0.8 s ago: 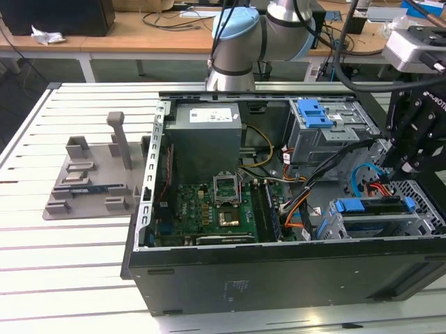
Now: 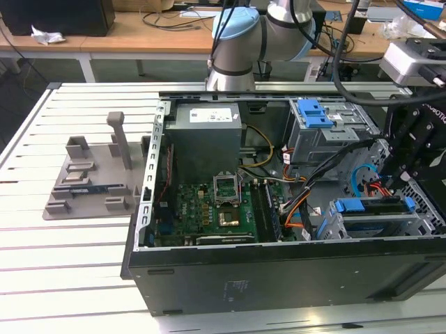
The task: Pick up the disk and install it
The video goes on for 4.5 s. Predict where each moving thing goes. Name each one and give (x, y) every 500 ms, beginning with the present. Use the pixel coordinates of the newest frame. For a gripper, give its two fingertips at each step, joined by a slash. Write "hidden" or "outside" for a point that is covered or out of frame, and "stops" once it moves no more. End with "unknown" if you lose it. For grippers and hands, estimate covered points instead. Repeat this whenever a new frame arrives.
gripper: (388, 175)/(396, 187) (389, 177)/(394, 185) (390, 180)/(393, 183) (390, 186)/(392, 189) (387, 190)/(389, 193) (385, 193)/(387, 196) (383, 195)/(386, 198) stops

